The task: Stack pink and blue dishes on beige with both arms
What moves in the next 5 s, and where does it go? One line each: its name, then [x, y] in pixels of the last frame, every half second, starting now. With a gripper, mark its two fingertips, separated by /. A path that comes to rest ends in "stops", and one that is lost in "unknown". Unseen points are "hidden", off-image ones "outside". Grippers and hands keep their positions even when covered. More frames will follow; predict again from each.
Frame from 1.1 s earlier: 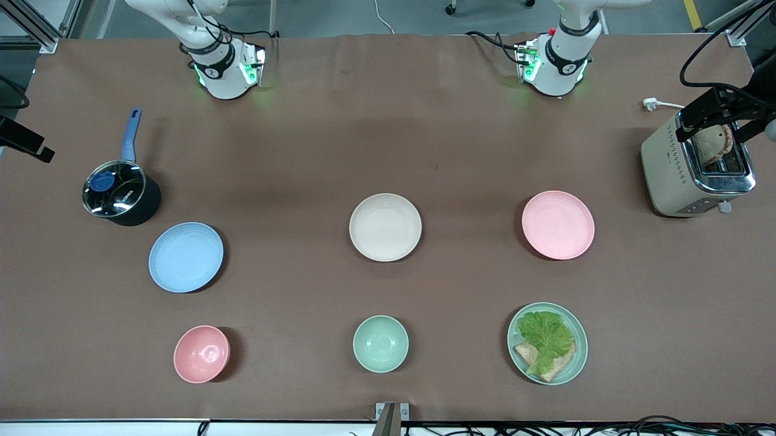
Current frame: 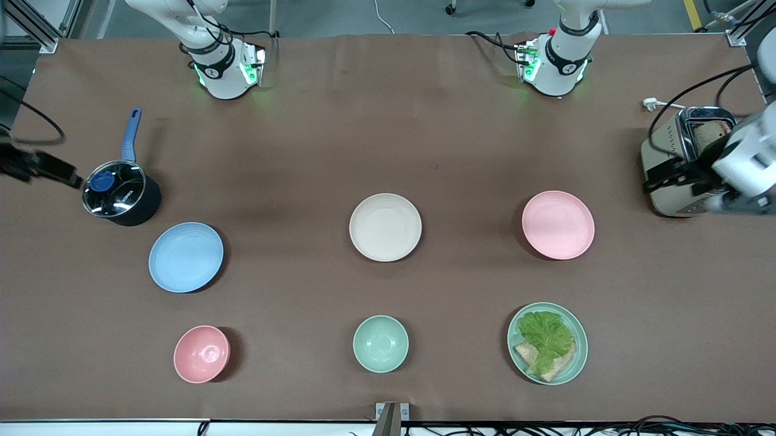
pink plate: [558, 225] [558, 225] [558, 225] [556, 226] [554, 226] [539, 225] [455, 219] [403, 225] [389, 226] stops
blue plate: [186, 257] [186, 257] [186, 257] [185, 257] [184, 257] [180, 256] [170, 254] [231, 254] [278, 241] [324, 226] [363, 217]
robot's left gripper: [645, 190]/[689, 193] [599, 223]/[633, 228] [590, 223]/[615, 227] [580, 224]/[594, 225] [590, 226]/[591, 226] [576, 227]/[577, 227] [486, 216]/[487, 216] [435, 216]/[437, 216] [415, 213]/[417, 213] [420, 221]/[440, 218] [516, 231]/[557, 229]
robot's right gripper: [36, 181]/[81, 186] [105, 234]/[135, 231] [130, 251]/[153, 246] [151, 251]/[168, 249] [161, 252]/[164, 252] [147, 252]/[148, 252] [133, 248]/[134, 248] [195, 245]/[196, 245] [244, 233]/[245, 233] [284, 219]/[285, 219] [330, 211]/[332, 211]

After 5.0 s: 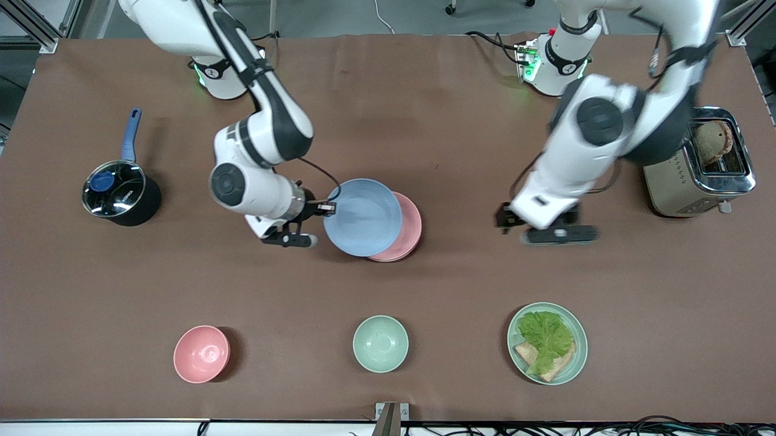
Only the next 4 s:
blue plate: [363, 217] [372, 220] [382, 223] stops
robot's left gripper: [506, 230]/[546, 229] [613, 194]/[663, 194] [686, 138]/[743, 138] [702, 131]/[762, 131] [702, 131]/[761, 131] [704, 135]/[761, 134] stops
robot's right gripper: [327, 212]/[328, 212] [350, 211]/[351, 212] [349, 211]/[357, 211] [293, 236]/[323, 240] [207, 226]/[241, 235] [109, 190]/[145, 204] outside/[22, 171] outside/[36, 160] [3, 148]/[53, 158]

